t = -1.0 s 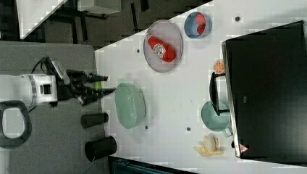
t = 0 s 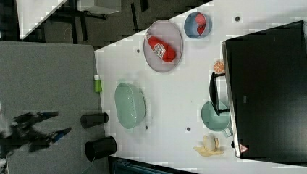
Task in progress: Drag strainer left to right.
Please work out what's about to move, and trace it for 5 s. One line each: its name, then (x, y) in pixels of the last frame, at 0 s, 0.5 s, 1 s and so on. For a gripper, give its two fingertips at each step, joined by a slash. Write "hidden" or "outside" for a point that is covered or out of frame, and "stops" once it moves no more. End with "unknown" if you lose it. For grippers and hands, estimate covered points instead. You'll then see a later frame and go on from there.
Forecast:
green oval strainer: (130, 105) (130, 105) (130, 105) (130, 105) (133, 106) (136, 107) (142, 106) (154, 102) (166, 100) (178, 99) (183, 98)
black robot gripper: (59, 113)/(71, 129) (84, 114)/(92, 128) (107, 110)/(111, 125) (126, 103)/(127, 119) (131, 102)/(134, 119) (137, 100)/(140, 119) (144, 98)/(148, 118) (158, 92)/(161, 114) (172, 89)/(175, 112) (187, 87)/(189, 111) (181, 87)/(184, 111)

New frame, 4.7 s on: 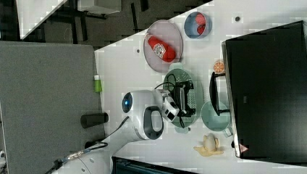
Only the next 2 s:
black robot gripper: (193, 86)/(195, 111) (171, 87)/(175, 111) (149, 89)/(155, 111) (123, 100)/(131, 122) (105, 109)/(114, 133)

